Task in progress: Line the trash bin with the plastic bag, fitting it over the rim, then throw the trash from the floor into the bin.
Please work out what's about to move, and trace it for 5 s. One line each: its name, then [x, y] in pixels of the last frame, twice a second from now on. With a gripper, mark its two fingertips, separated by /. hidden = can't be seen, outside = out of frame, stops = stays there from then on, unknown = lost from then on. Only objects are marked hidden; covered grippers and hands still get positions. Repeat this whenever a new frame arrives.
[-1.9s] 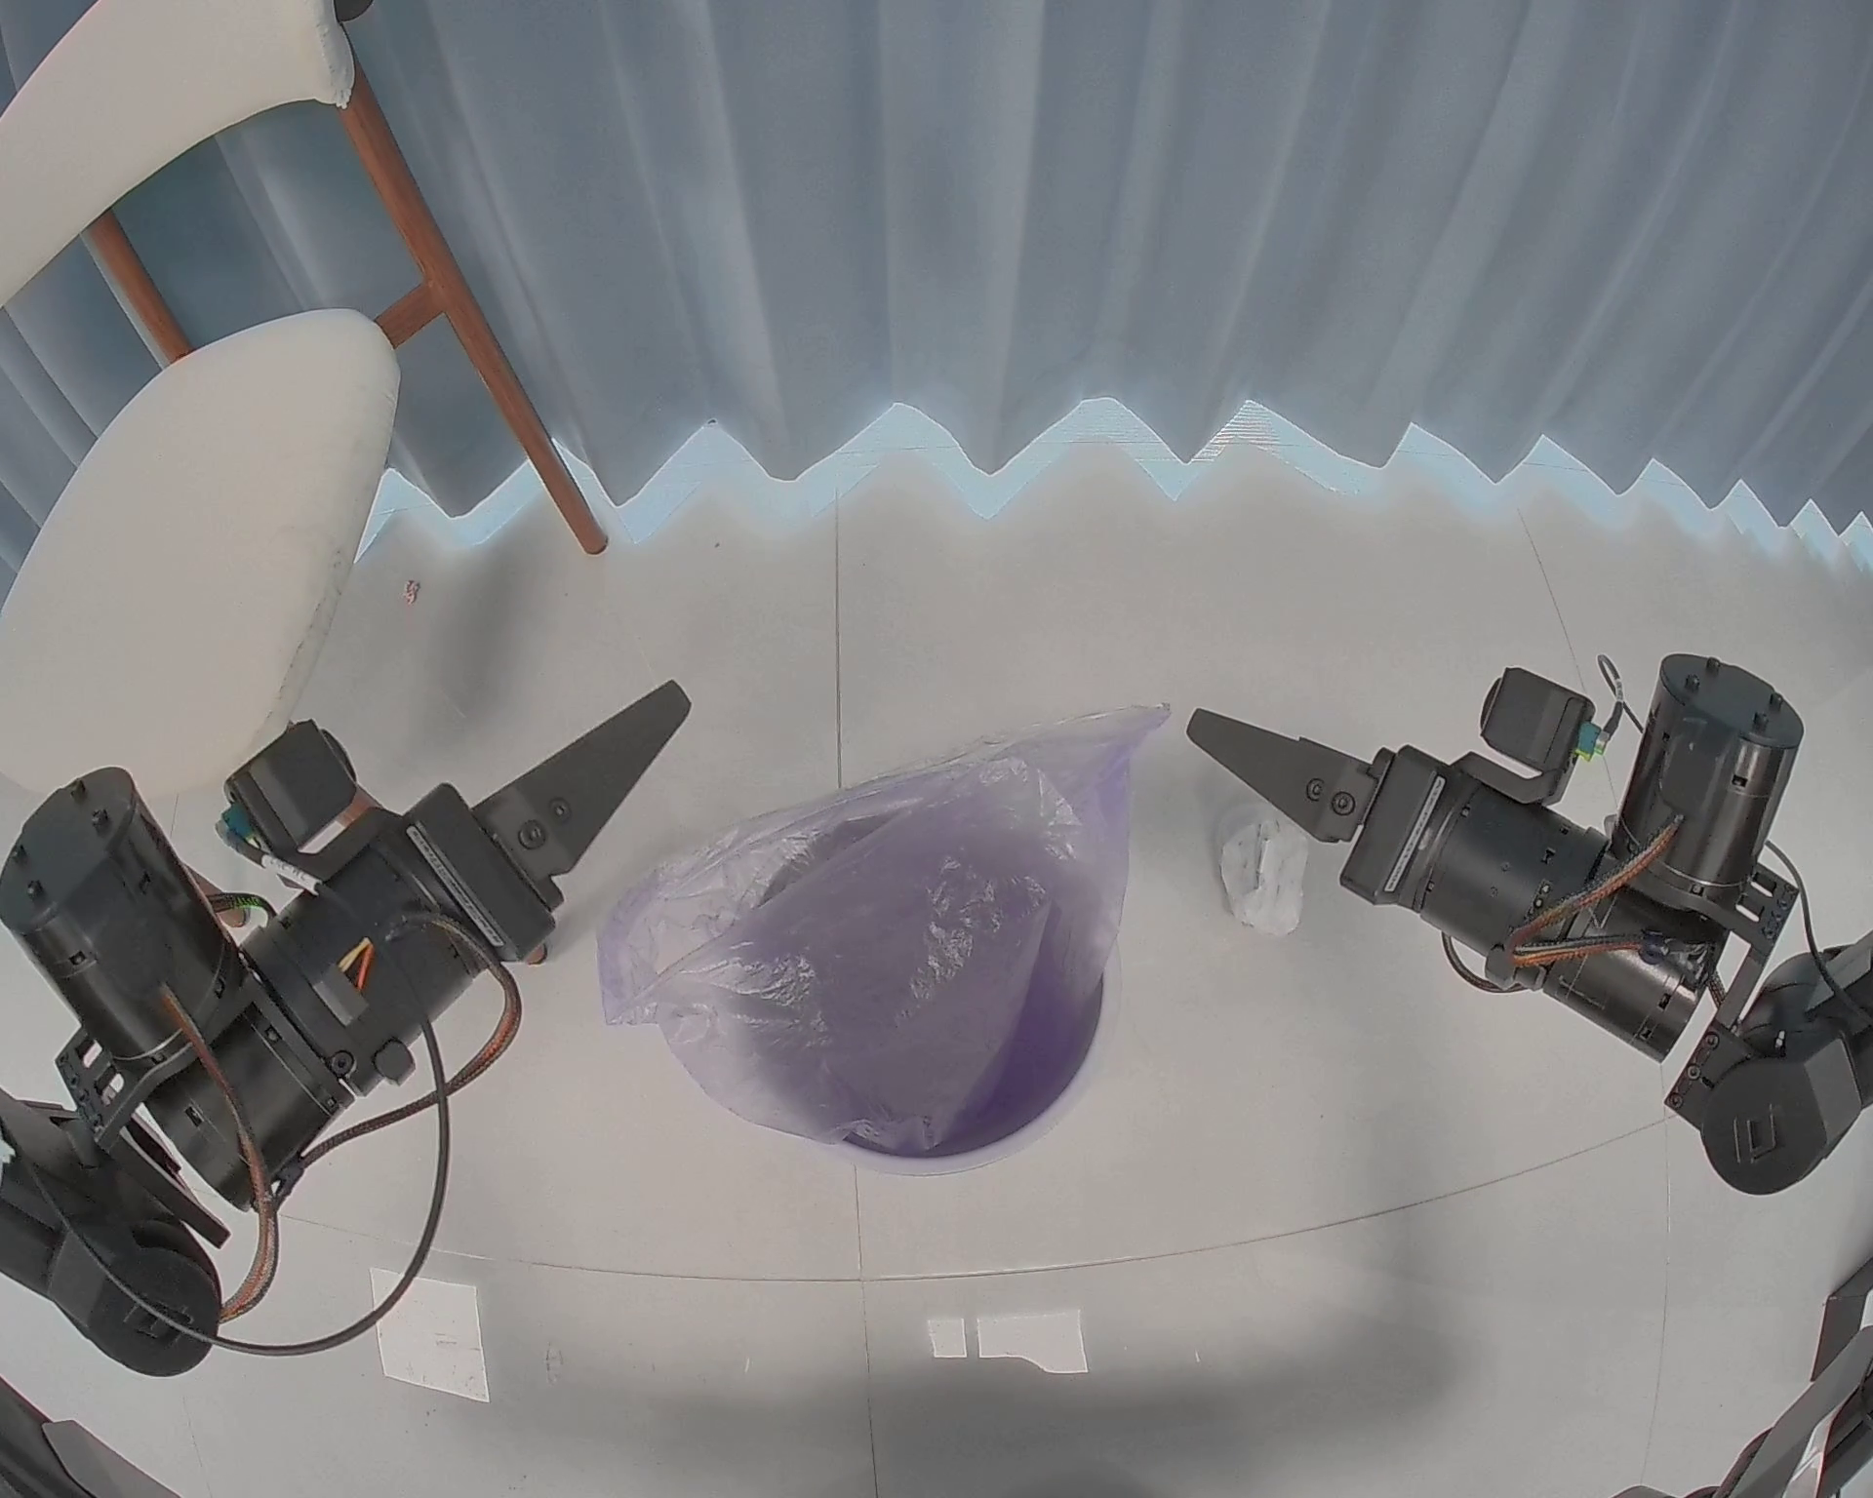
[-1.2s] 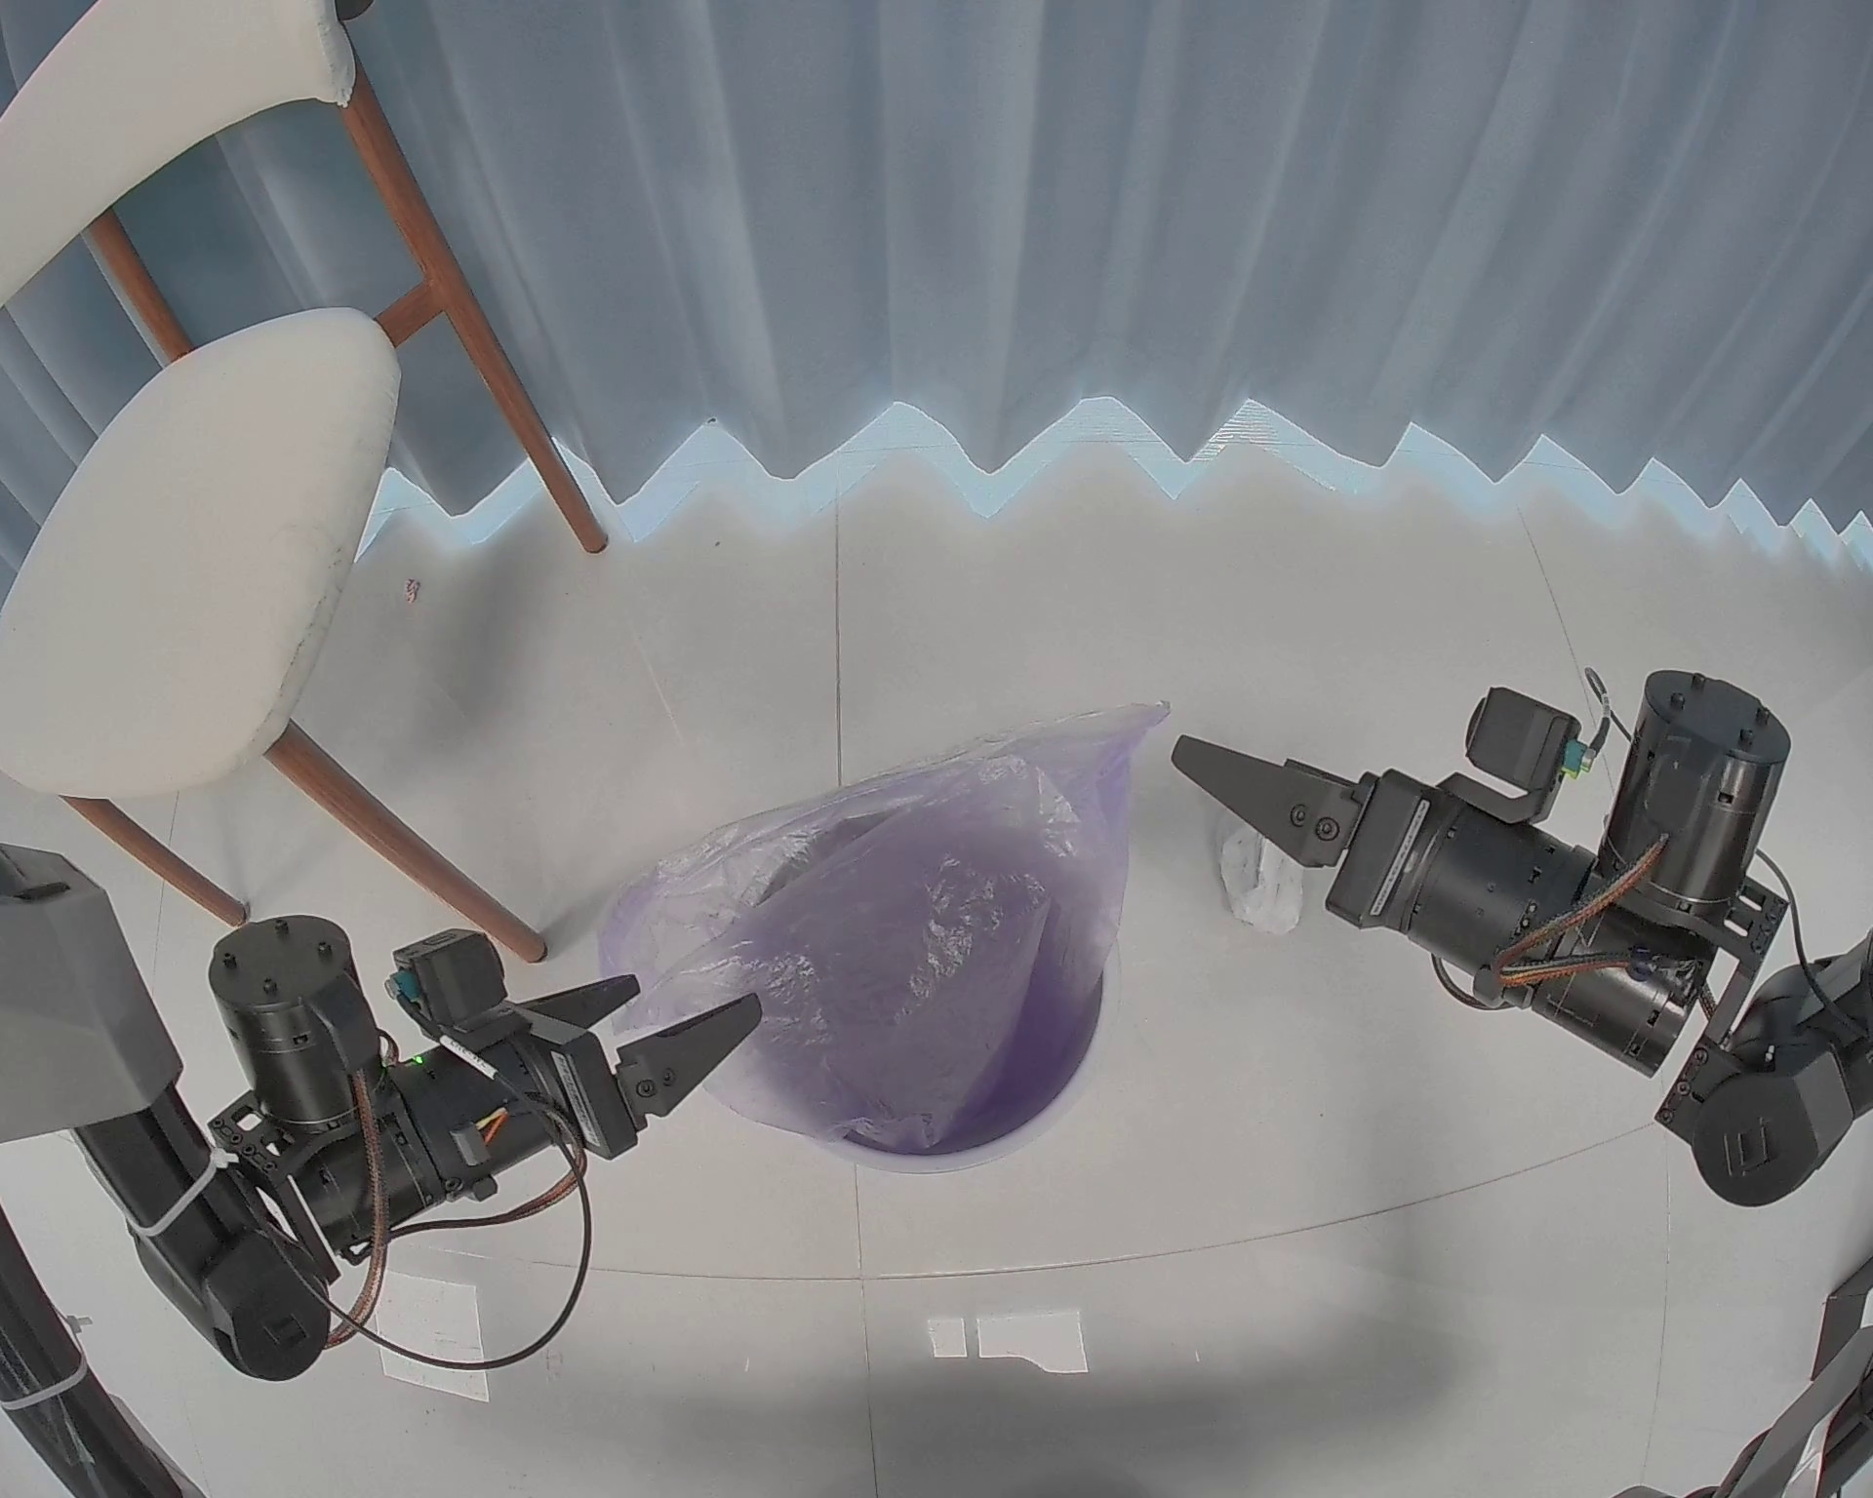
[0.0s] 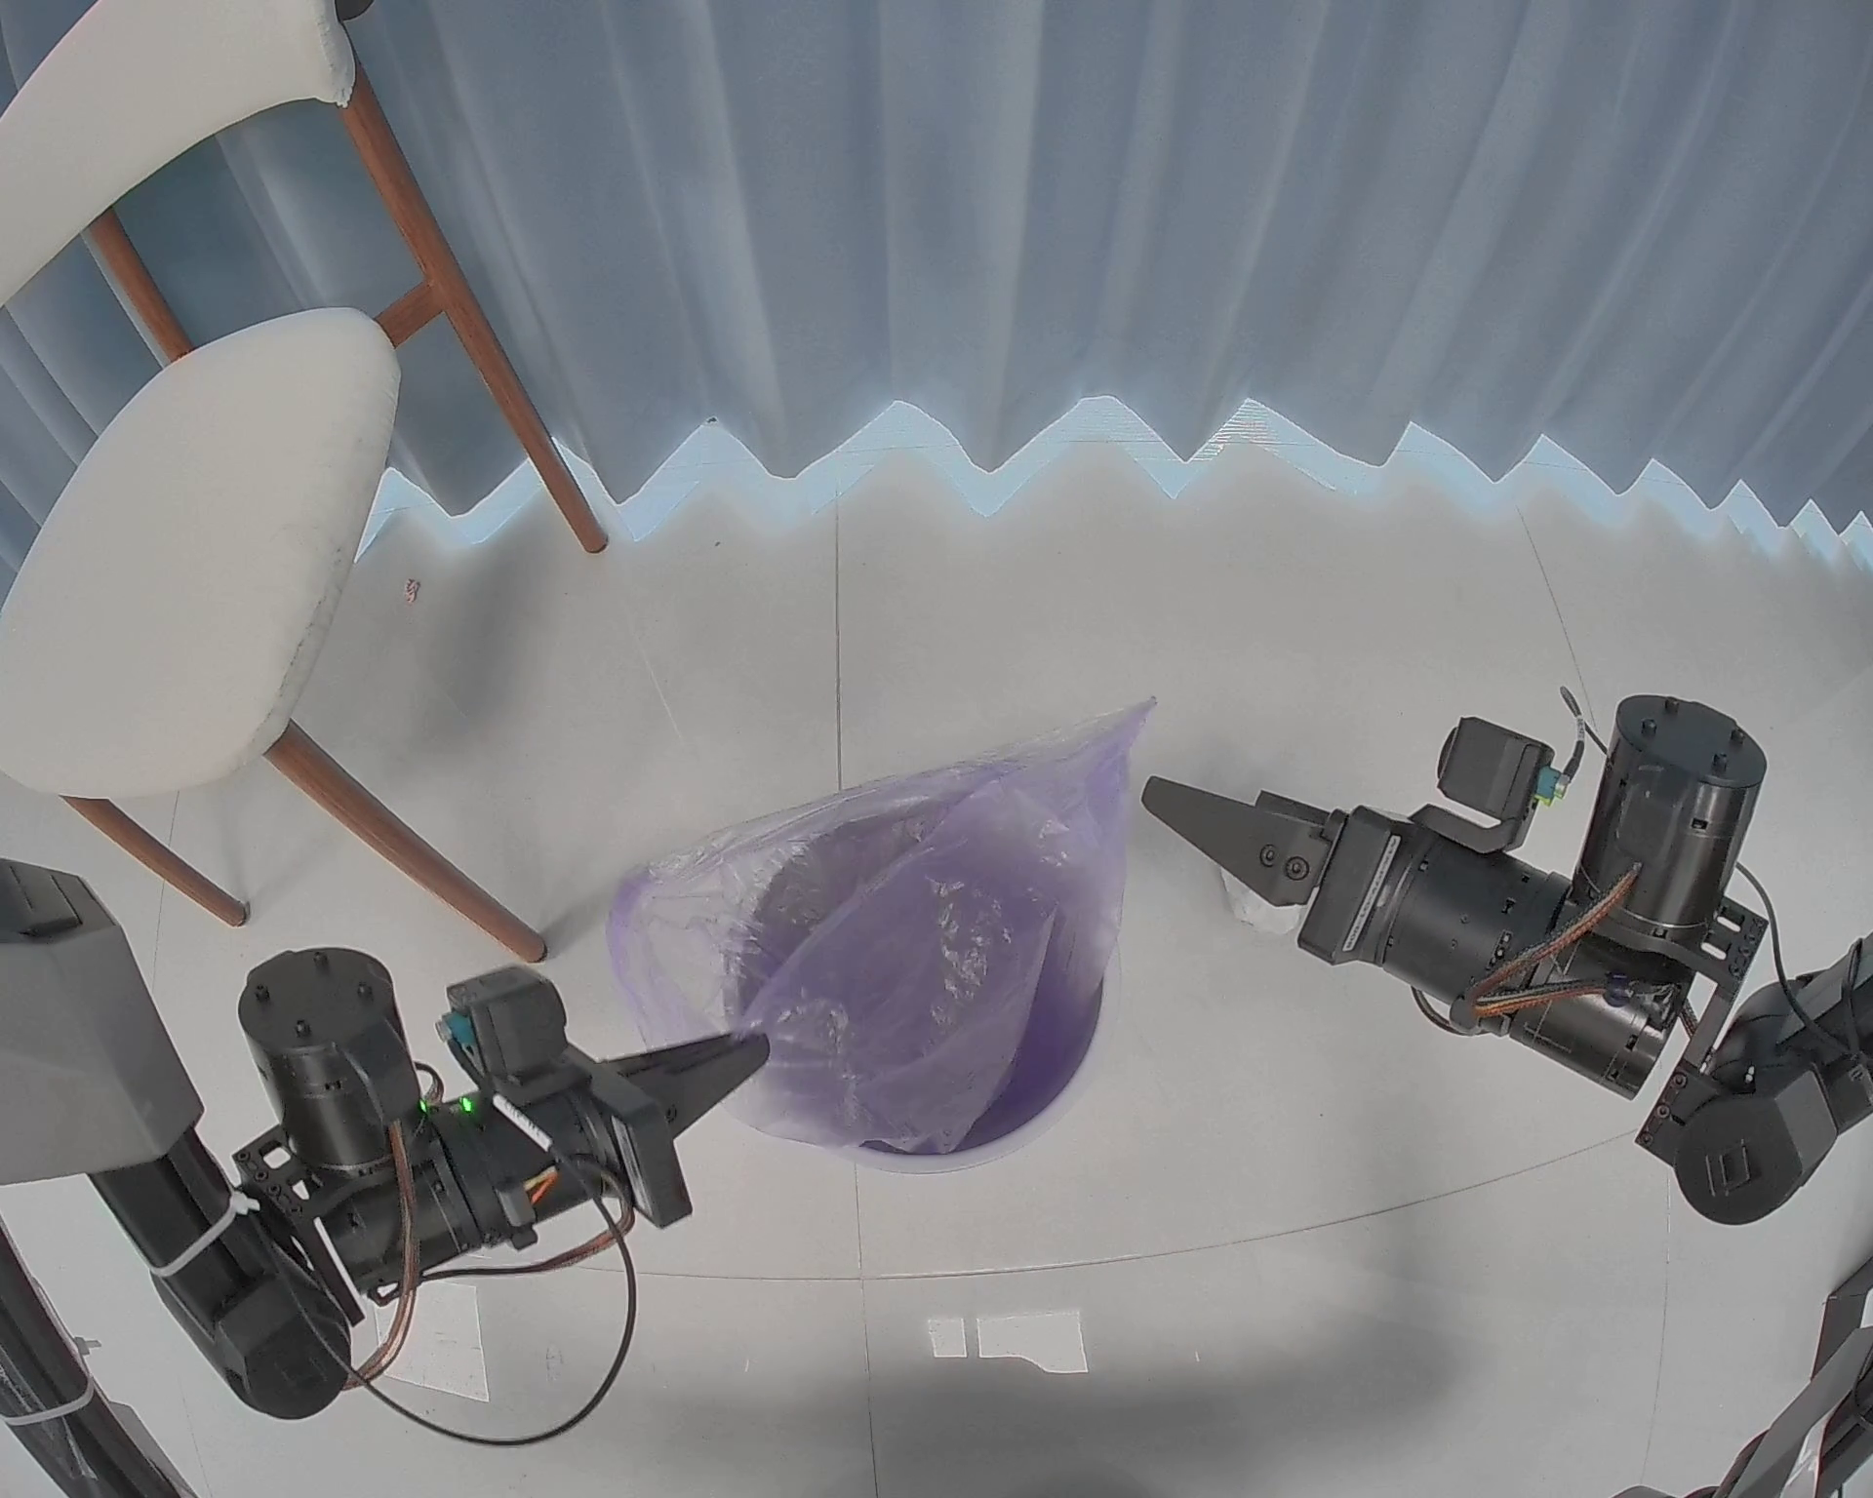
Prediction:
purple plastic bag: [893, 945] [907, 987] [903, 999] [894, 1008] [893, 1009] [893, 1012] [898, 1008] [904, 1004] stops
robot's left gripper: [750, 1044]/[761, 1048] [870, 1341]/[876, 1348] [897, 1381]/[902, 1389] [902, 1395]/[908, 1402] [902, 1397]/[908, 1404] [903, 1399]/[908, 1405] [877, 1367]/[883, 1373] [877, 1367]/[883, 1373] [972, 1380]/[977, 1387] [967, 1372]/[973, 1379] [975, 1364]/[981, 1371]
robot's right gripper: [1152, 809]/[1258, 823] [1130, 946]/[1248, 938] [1046, 998]/[1189, 947] [944, 970]/[1096, 917] [888, 950]/[1048, 892] [894, 966]/[1057, 901] [1024, 912]/[1033, 909] [1143, 837]/[1150, 838] [1171, 860]/[1185, 862] [1002, 944]/[1144, 901] [1105, 890]/[1114, 889]

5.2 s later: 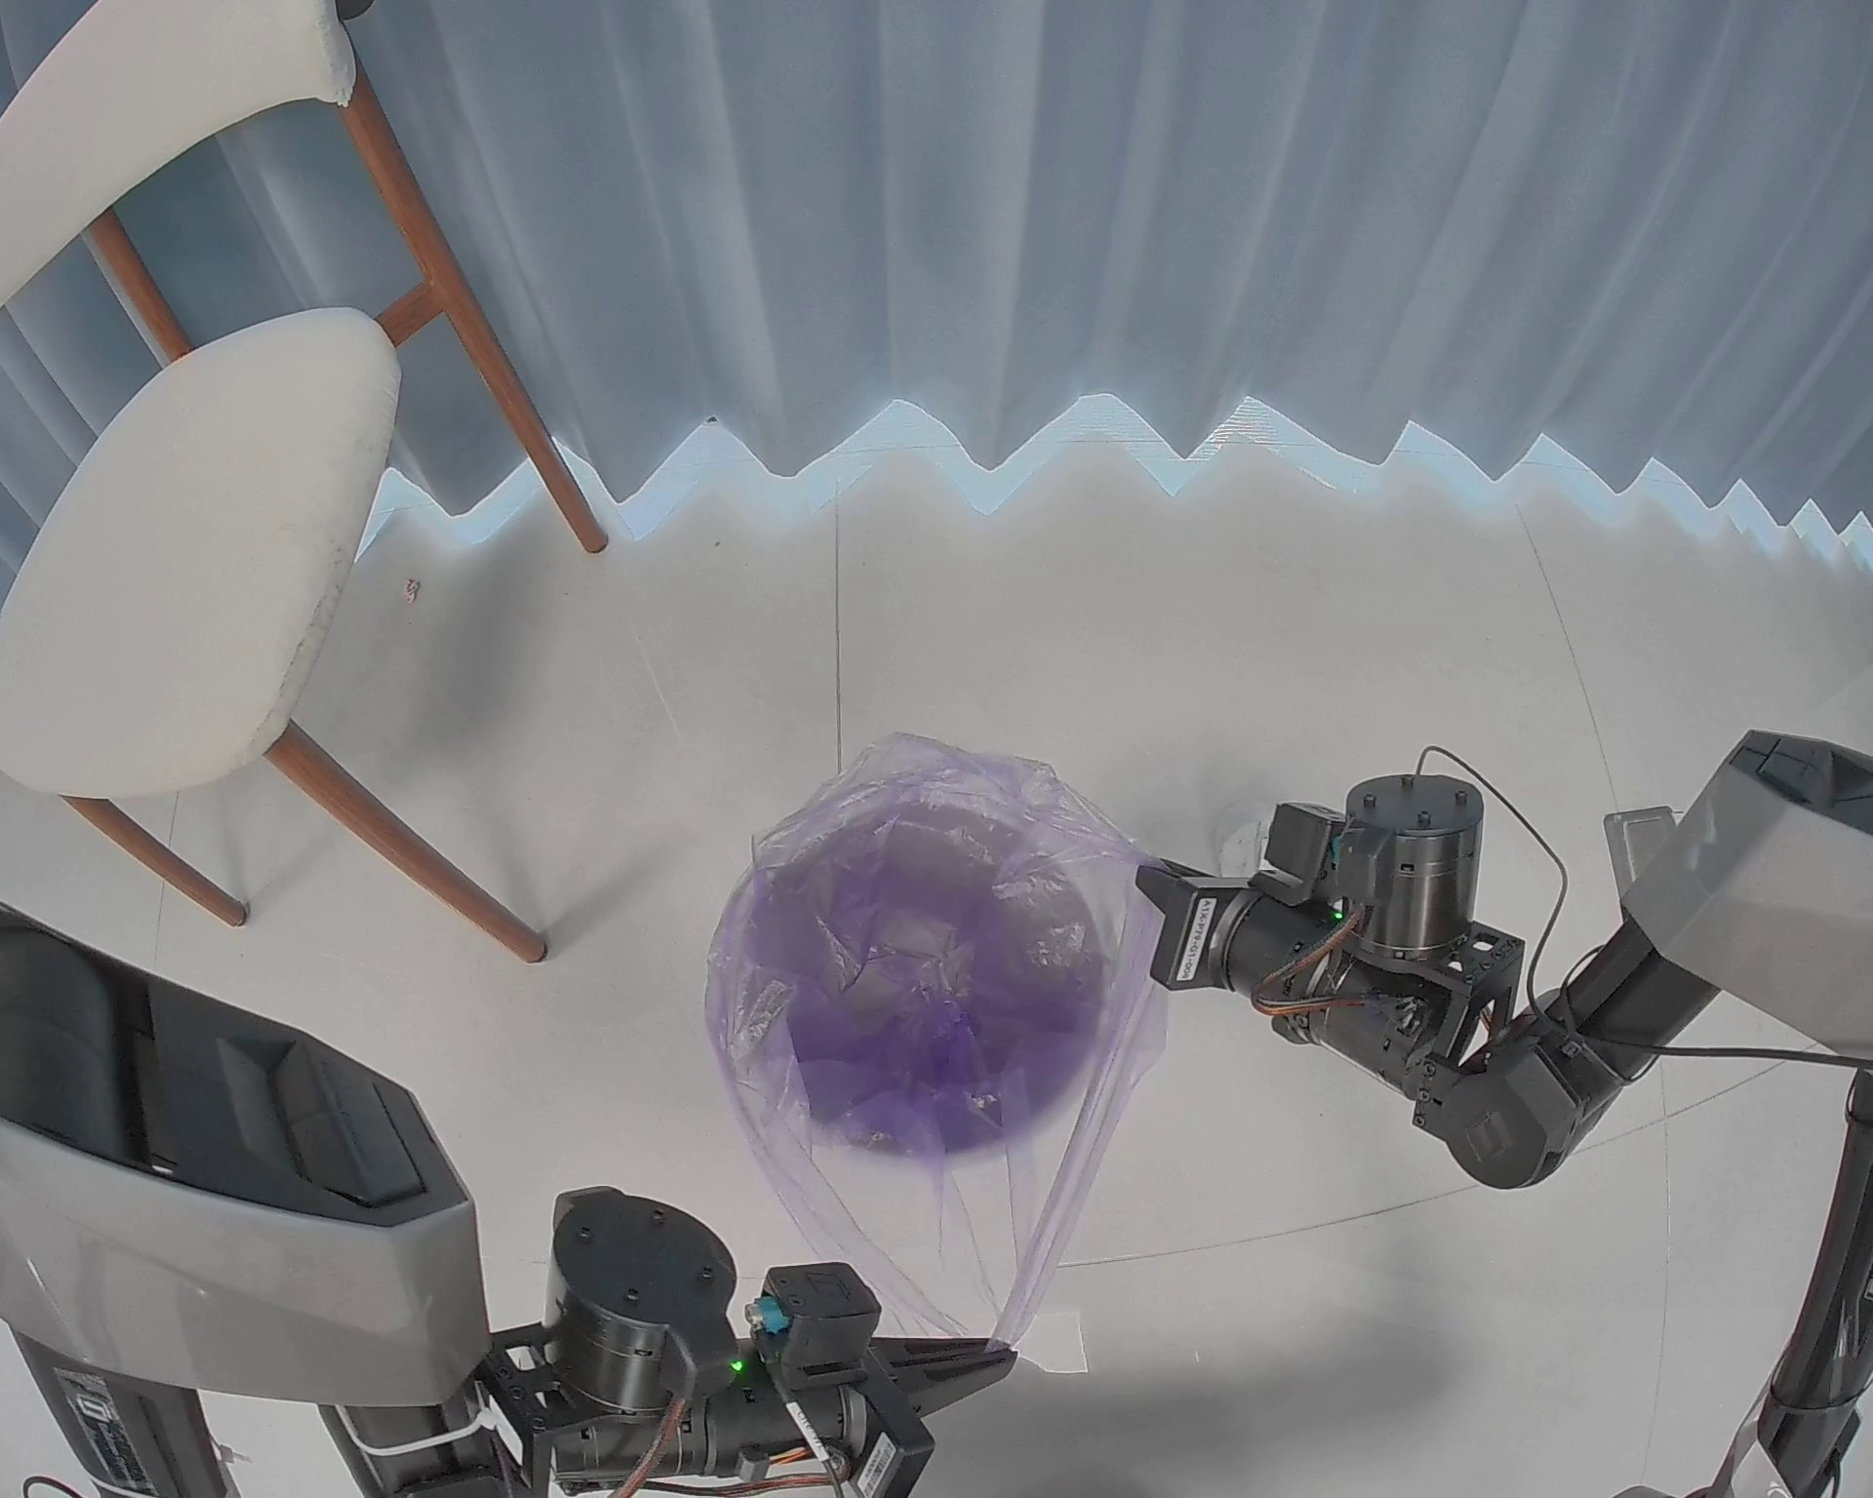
robot's left gripper: [1000, 1355]/[1005, 1362] [975, 1372]/[981, 1378] [950, 1359]/[956, 1364] [898, 1319]/[905, 1323] [834, 1311]/[929, 1375] [810, 1287]/[960, 1382] [677, 1076]/[827, 1118] [638, 1040]/[773, 1059] [702, 1055]/[712, 1056] [644, 1042]/[650, 1043] [667, 1074]/[673, 1075]
robot's right gripper: [1145, 881]/[1152, 881] [1155, 905]/[1162, 906] [1140, 940]/[1147, 941] [1133, 926]/[1139, 927] [1107, 913]/[1185, 931] [1145, 892]/[1242, 918] [1138, 811]/[1229, 840] [1100, 843]/[1196, 865] [1102, 838]/[1198, 859] [1102, 837]/[1199, 858] [1077, 889]/[1187, 884]

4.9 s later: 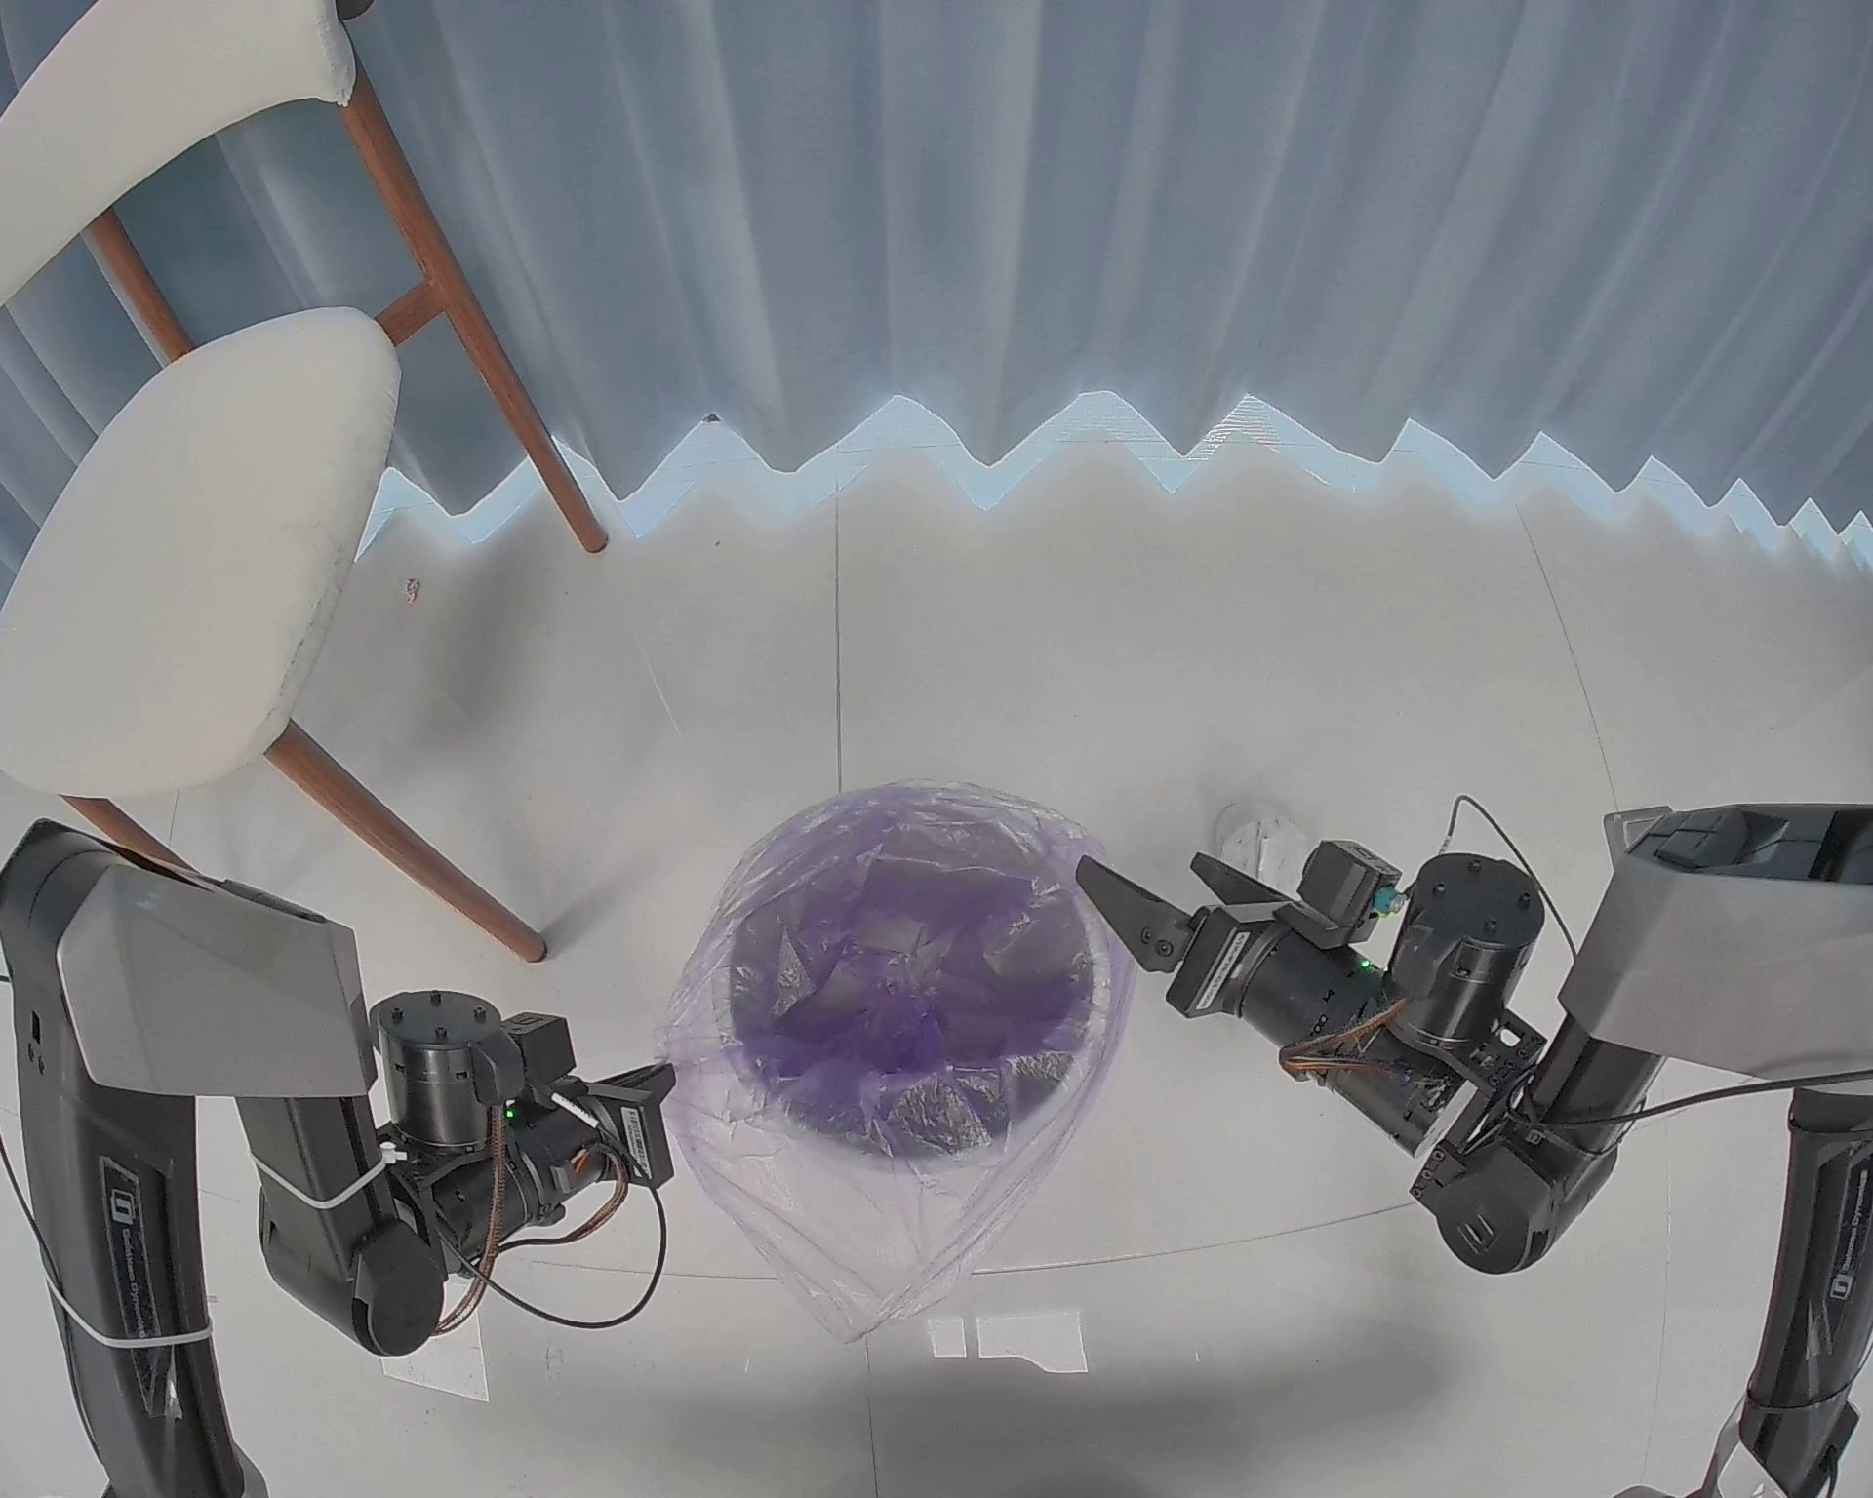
robot's left gripper: [662, 1075]/[668, 1076] [684, 1067]/[691, 1069] [691, 1073]/[698, 1074] [693, 1074]/[700, 1075] [695, 1082]/[702, 1083] [693, 1081]/[700, 1083] [624, 1085]/[750, 1111] [592, 919]/[711, 918] [656, 895]/[762, 880] [692, 845]/[798, 851] [739, 857]/[744, 857]
robot's right gripper: [1084, 880]/[1192, 877] [1034, 872]/[1142, 860] [1066, 832]/[1094, 830] [1099, 791]/[1104, 793] [1105, 816]/[1110, 819] [1090, 795]/[1141, 835] [1169, 729]/[1220, 797] [1243, 626]/[1286, 703] [1245, 583]/[1282, 666] [1259, 563]/[1292, 650] [1258, 569]/[1291, 655]

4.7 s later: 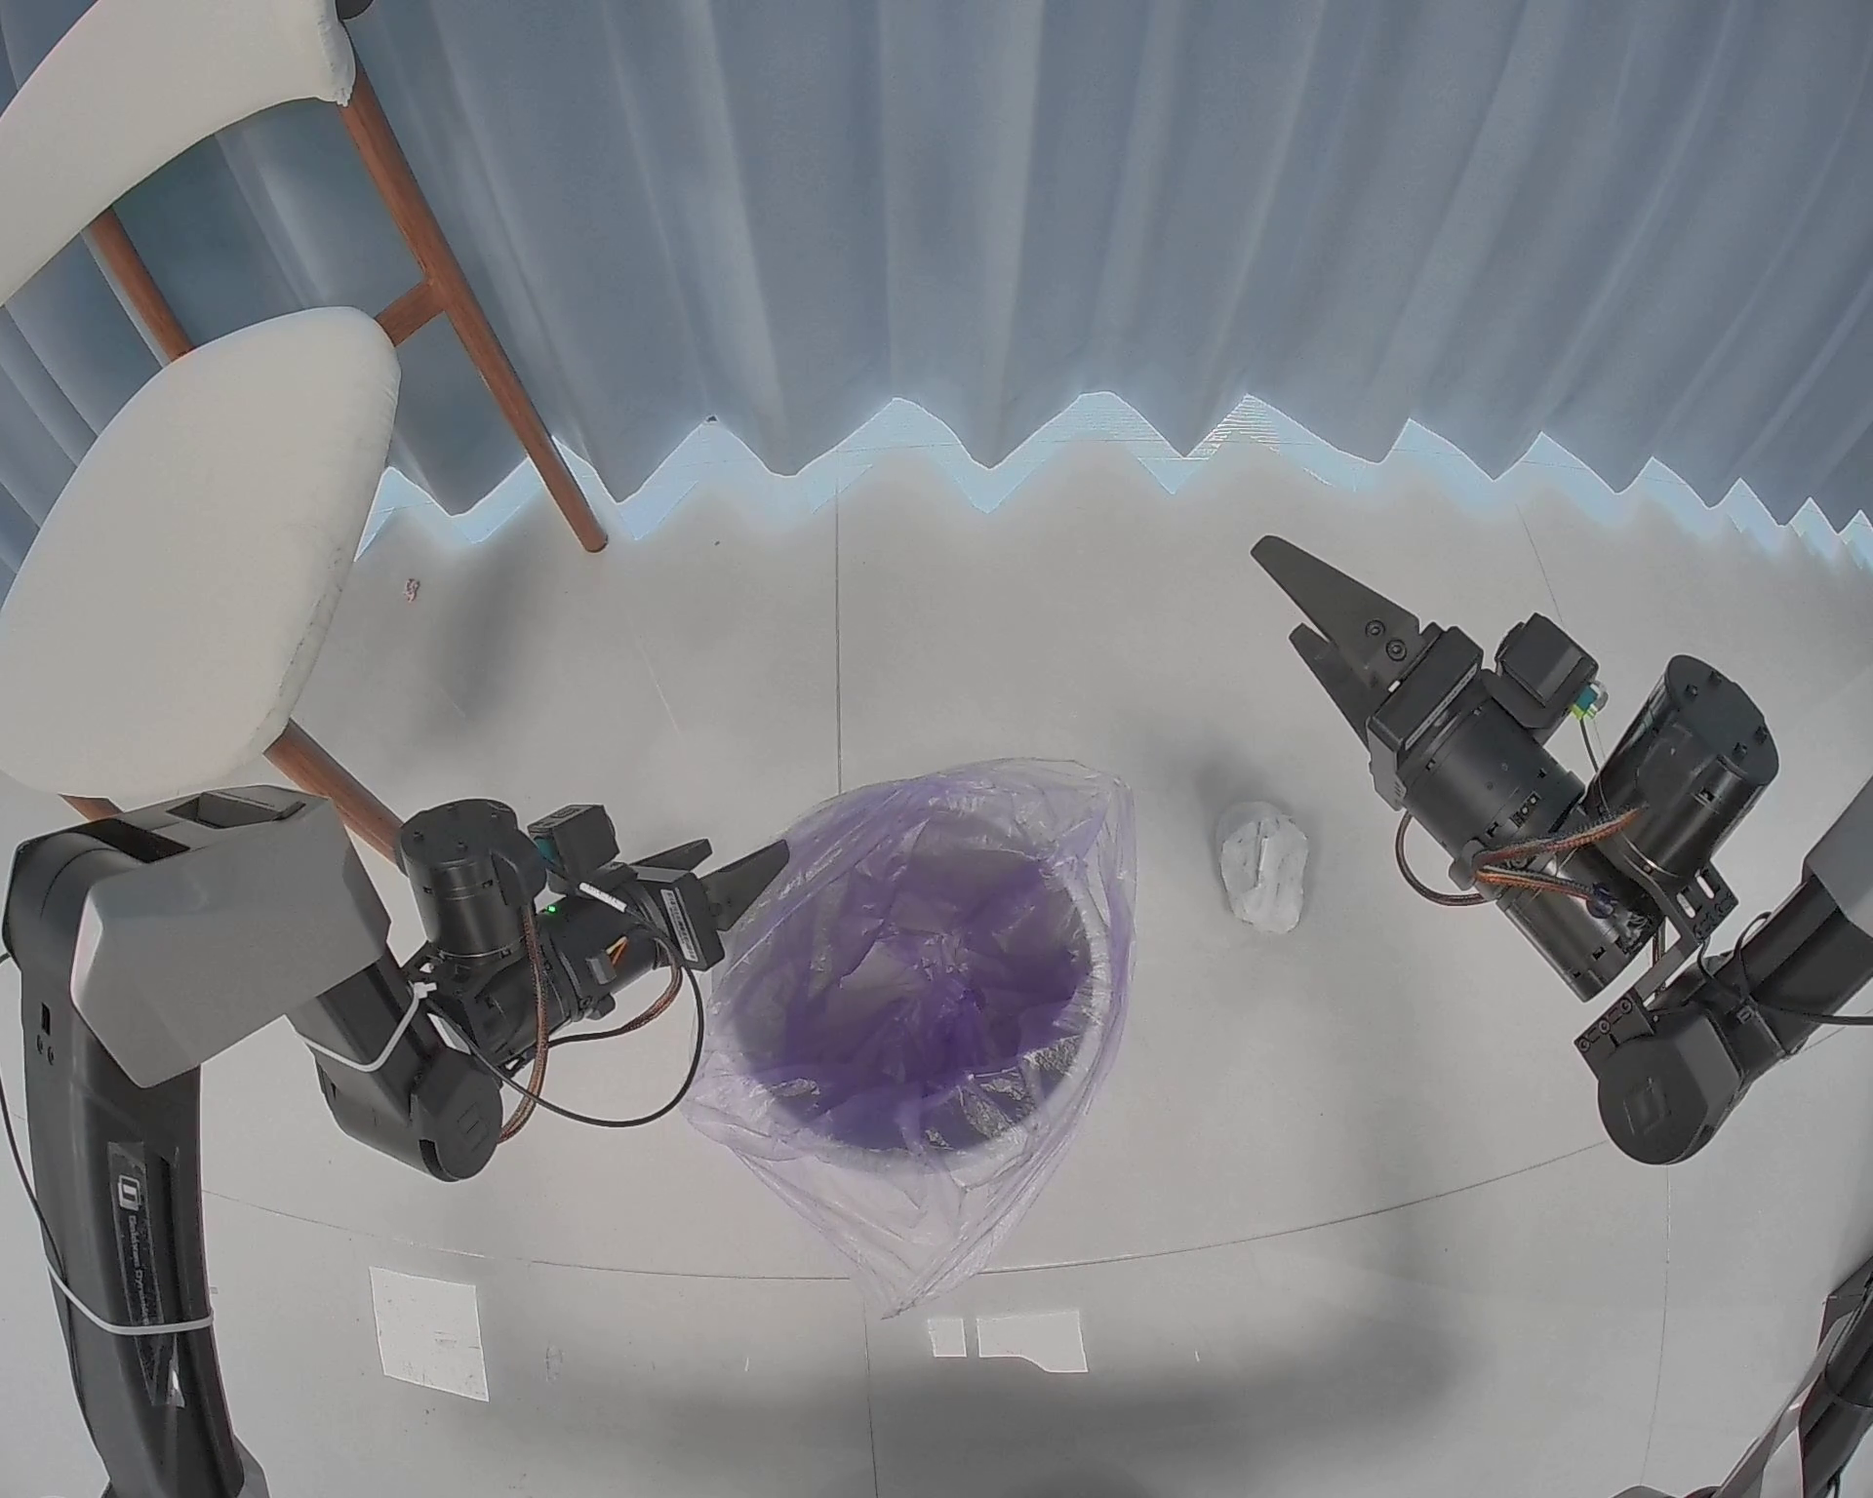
robot's left gripper: [707, 848]/[779, 851] [726, 849]/[731, 849] [704, 859]/[805, 874] [731, 864]/[760, 869] [718, 848]/[723, 849] [715, 844]/[720, 844] [699, 850]/[804, 857] [741, 862]/[746, 863] [712, 850]/[717, 850] [704, 856]/[781, 858] [713, 858]/[783, 861]

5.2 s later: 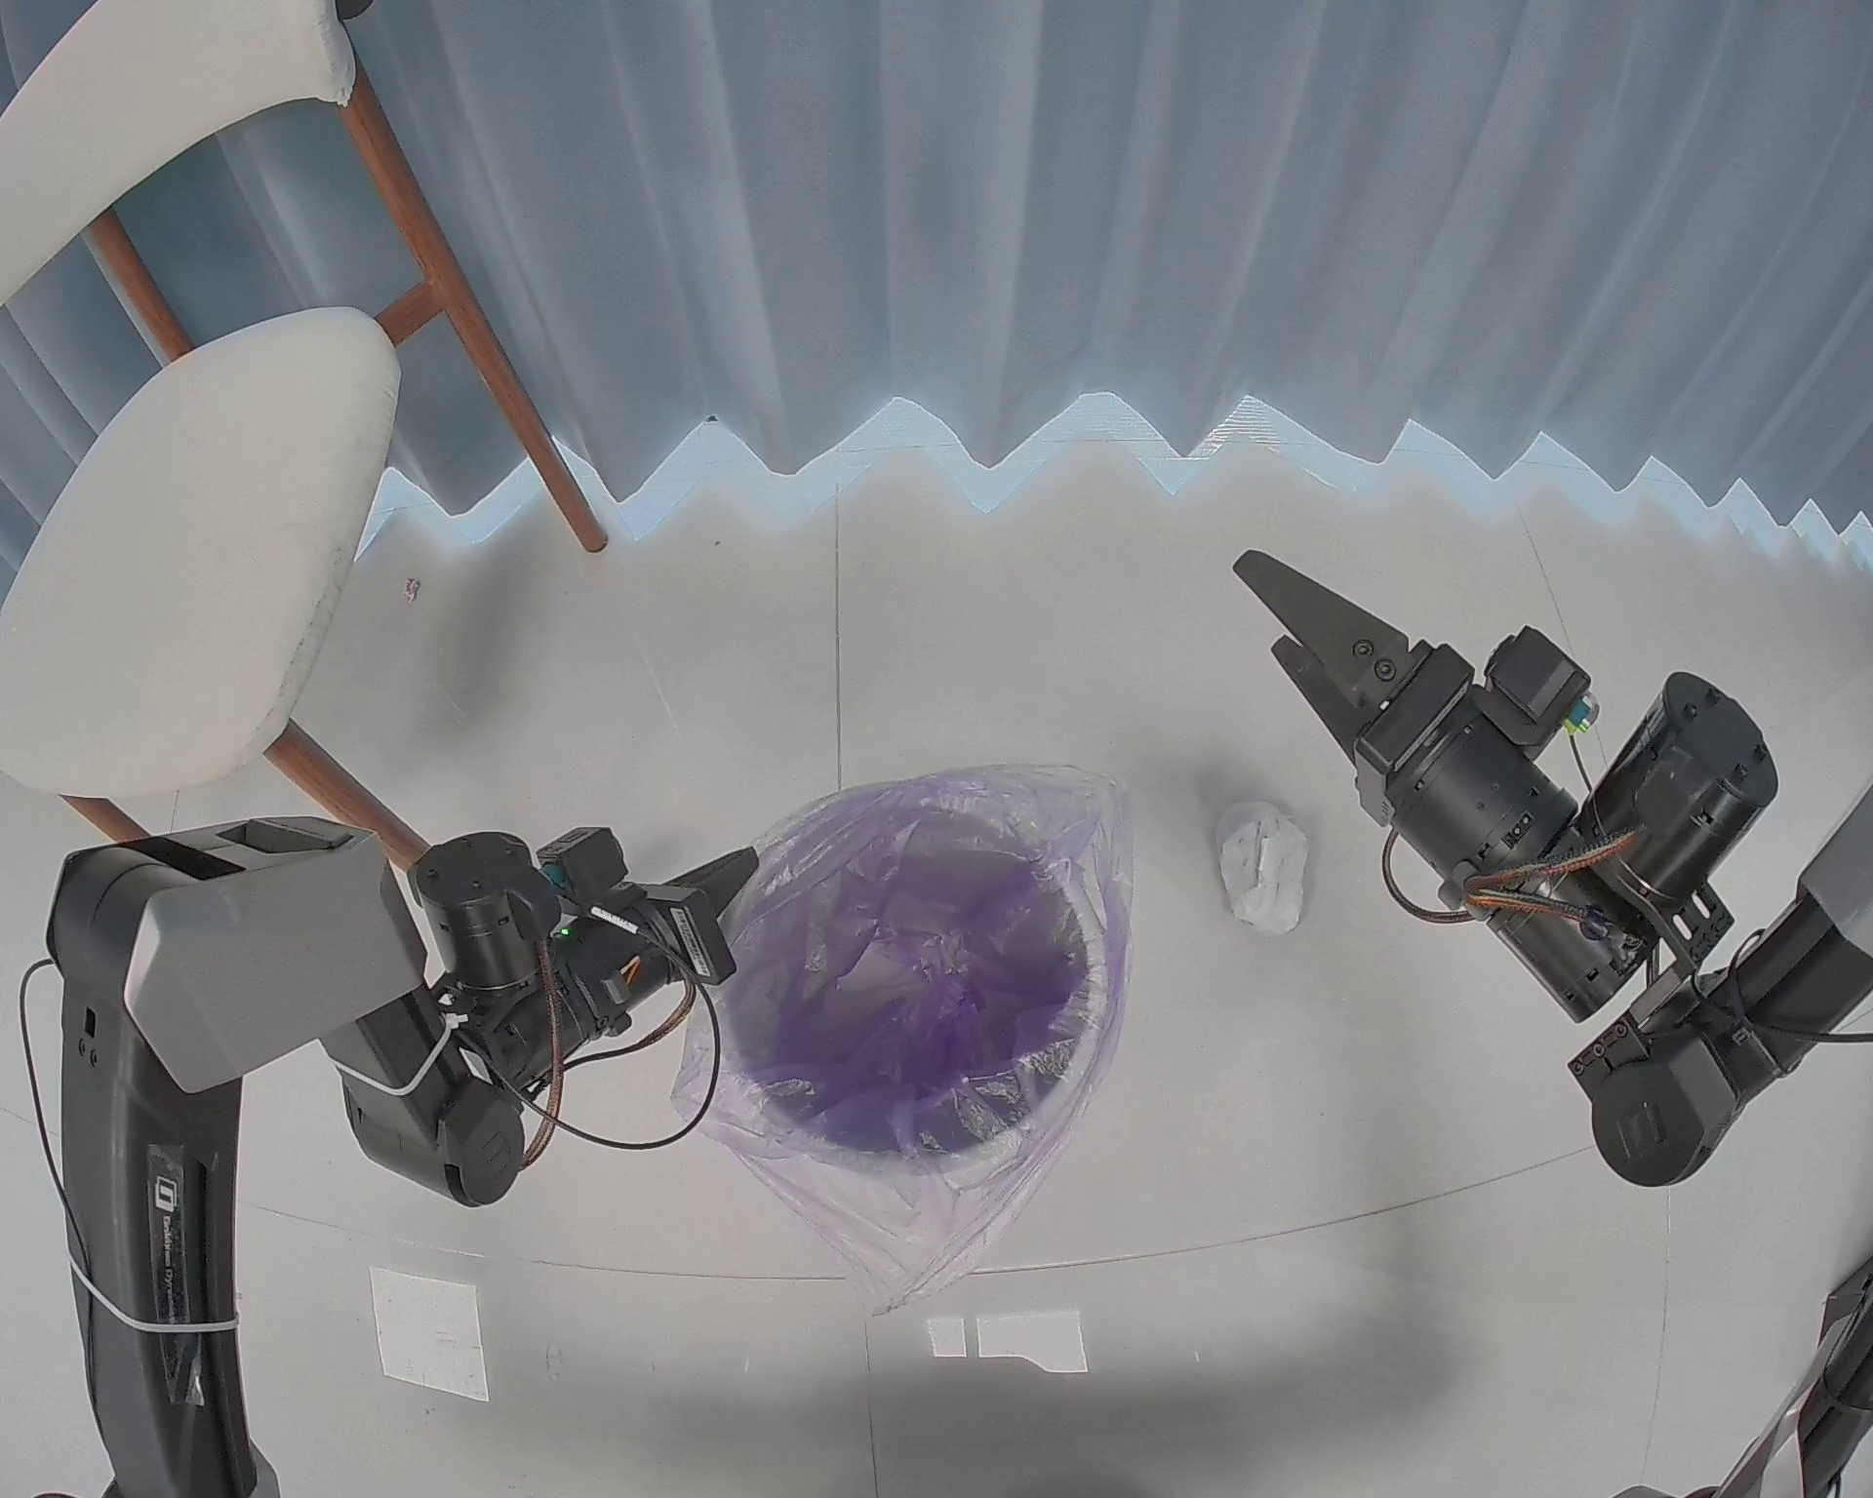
purple plastic bag: [910, 1007] [902, 1001] [901, 1008] [901, 1012] [902, 1015] [904, 1018] [901, 1018] [901, 1018] [901, 1018] [900, 980] [898, 927]
robot's left gripper: [744, 862]/[749, 862] [709, 849]/[714, 849] [702, 865]/[707, 865] [691, 884]/[696, 883] [698, 902]/[702, 900] [694, 913]/[707, 909] [629, 882]/[713, 850] [590, 739]/[689, 704] [628, 745]/[765, 855] [677, 757]/[818, 843] [683, 741]/[831, 816]
robot's right gripper: [1242, 580]/[1275, 664] [1238, 582]/[1272, 666] [1237, 584]/[1271, 667] [1223, 603]/[1259, 684] [1205, 637]/[1251, 709] [1190, 659]/[1239, 726] [1182, 677]/[1234, 742] [1175, 722]/[1235, 775] [1083, 991]/[1177, 985] [1043, 1141]/[1144, 1111] [1019, 1187]/[1121, 1145]

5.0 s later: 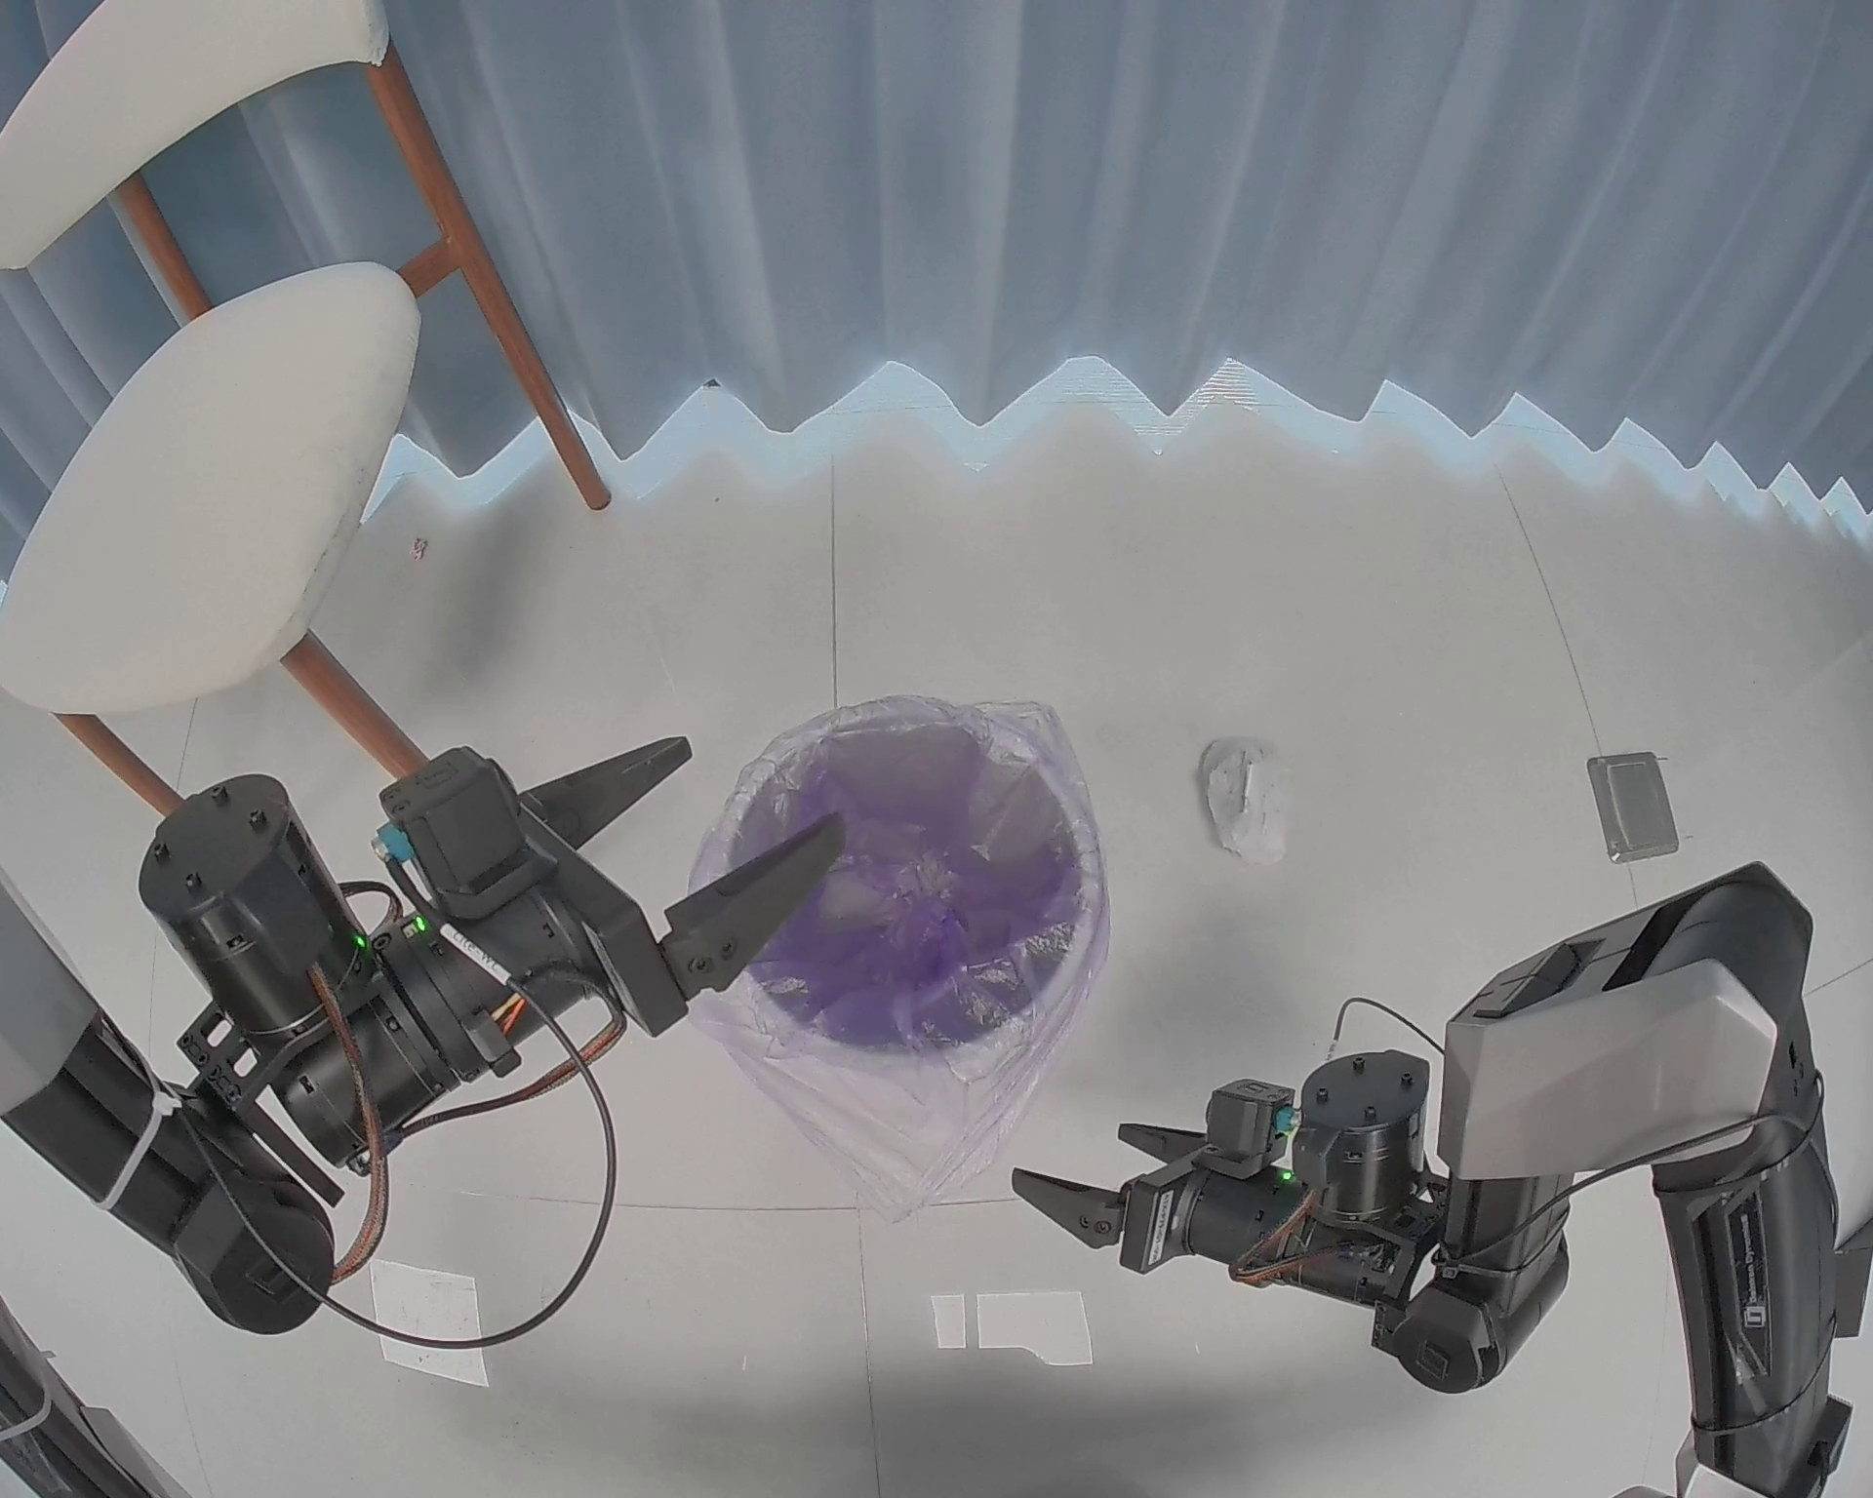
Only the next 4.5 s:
robot's left gripper: [682, 748]/[830, 825] [722, 671]/[875, 736] [699, 648]/[851, 709] [655, 585]/[805, 641] [675, 533]/[819, 562] [698, 485]/[820, 463] [693, 582]/[820, 580] [653, 909]/[780, 950] [615, 994]/[731, 1064] [665, 948]/[774, 1018]
robot's right gripper: [1022, 1188]/[1123, 1146] [951, 1140]/[1055, 1096] [986, 1093]/[1002, 1087] [1026, 1081]/[1031, 1080] [1005, 1070]/[1010, 1070] [1005, 1078]/[1010, 1080] [1007, 1089]/[1104, 1099] [1095, 1015]/[1187, 1020] [1139, 952]/[1223, 963] [1145, 945]/[1229, 957]

